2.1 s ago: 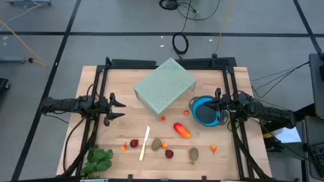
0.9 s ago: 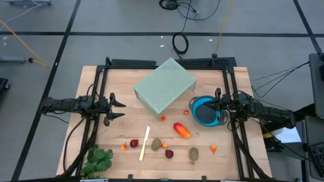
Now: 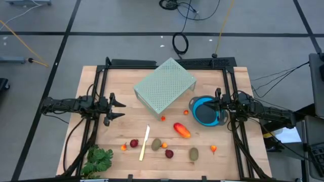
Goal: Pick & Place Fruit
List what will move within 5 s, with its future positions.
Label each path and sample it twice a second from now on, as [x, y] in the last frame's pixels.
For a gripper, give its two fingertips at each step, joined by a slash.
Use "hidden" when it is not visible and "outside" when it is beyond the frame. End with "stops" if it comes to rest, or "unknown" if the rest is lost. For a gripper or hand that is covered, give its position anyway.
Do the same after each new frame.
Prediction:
left gripper: [126, 106]/[125, 114] [126, 106]/[125, 114] [126, 106]/[125, 114] [126, 105]/[125, 113] [126, 103]/[126, 111] [126, 103]/[125, 111] [126, 102]/[125, 110] [125, 101]/[125, 109] [123, 98]/[123, 106] [122, 98]/[121, 105] [122, 98]/[120, 104]
right gripper: [203, 103]/[203, 104] [207, 97]/[207, 99] [205, 85]/[205, 87] [201, 96]/[202, 98] [209, 108]/[212, 111] [215, 107]/[212, 110] [217, 107]/[212, 110] [219, 108]/[212, 110] [221, 110]/[213, 113] [219, 110]/[213, 113] [217, 109]/[214, 112]

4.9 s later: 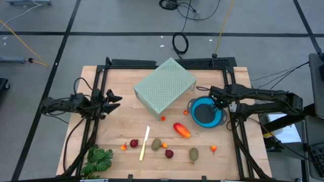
blue and gray colander: [207, 112] [207, 113] [207, 117] [199, 115] [192, 113] [185, 109] [180, 102] [178, 94] [178, 80] [179, 70] [178, 68]
left gripper: [122, 98]/[120, 104] [122, 96]/[120, 103] [121, 95]/[120, 101] [121, 93]/[120, 100] [120, 91]/[120, 98] [125, 91]/[126, 98] [135, 90]/[137, 98] [148, 90]/[150, 98] [156, 86]/[160, 95] [156, 78]/[162, 86] [156, 74]/[163, 81]
right gripper: [217, 109]/[214, 112] [216, 109]/[214, 111] [214, 108]/[212, 110] [209, 107]/[207, 108] [203, 106]/[201, 107] [196, 102]/[194, 104] [192, 97]/[190, 98] [191, 89]/[189, 90] [192, 77]/[190, 78] [192, 70]/[190, 71] [192, 68]/[190, 69]

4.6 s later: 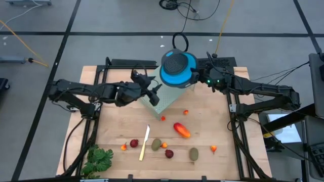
blue and gray colander: [179, 68] [178, 68] [178, 68] [177, 68] [177, 67] [177, 68] [176, 69] [175, 70] [175, 70] [175, 70] [174, 72]
left gripper: [155, 76]/[162, 84] [157, 73]/[163, 80] [158, 70]/[165, 76] [156, 69]/[163, 75] [157, 68]/[164, 74] [159, 68]/[165, 73] [161, 70]/[165, 74] [162, 72]/[165, 74] [162, 73]/[165, 74] [161, 73]/[164, 74] [160, 75]/[162, 76]
right gripper: [192, 69]/[190, 70] [192, 68]/[190, 69] [191, 67]/[190, 68] [191, 67]/[189, 68] [190, 66]/[189, 67] [191, 66]/[189, 67] [190, 67]/[188, 68] [189, 68]/[188, 69] [189, 68]/[188, 69] [189, 68]/[187, 70] [191, 68]/[185, 74]

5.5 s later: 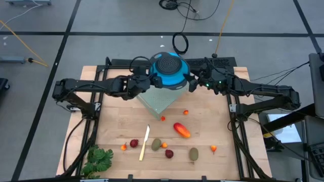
blue and gray colander: [170, 71] [167, 71] [164, 74] [161, 79] [161, 85] [159, 87] [157, 88] [157, 86] [157, 88] stops
left gripper: [155, 73]/[157, 74] [152, 74]/[154, 75] [150, 74]/[151, 76] [147, 78]/[149, 80] [147, 87]/[148, 88] [145, 90]/[147, 91] [144, 91]/[145, 93] stops
right gripper: [190, 69]/[183, 74] [191, 69]/[185, 73] [192, 70]/[188, 73] [195, 77]/[193, 78] [199, 91]/[198, 92] [201, 95]/[201, 97] [203, 98]/[203, 99] [210, 99]/[210, 100] [212, 100]/[212, 101] stops

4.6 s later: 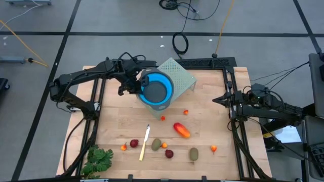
left gripper: [141, 92]/[143, 93] [141, 92]/[143, 93] [142, 91]/[143, 93] [144, 90]/[140, 94] [146, 92]/[137, 94] [146, 91]/[136, 93] [143, 91]/[135, 93] [139, 91]/[131, 93] [134, 91]/[128, 94] [130, 91]/[126, 94] [130, 91]/[129, 95]

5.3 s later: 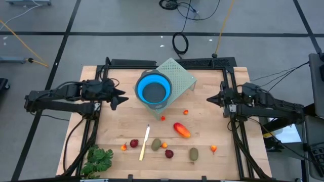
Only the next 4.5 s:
left gripper: [126, 93]/[129, 98] [118, 92]/[120, 98] [118, 92]/[118, 99] [122, 98]/[121, 105] [122, 103]/[121, 111] [123, 105]/[121, 113] stops
right gripper: [207, 99]/[207, 101] [201, 95]/[201, 96] [196, 98]/[196, 99] [190, 106]/[190, 107] [184, 117]/[184, 119] [184, 124]/[183, 130] [185, 125]/[182, 134] stops

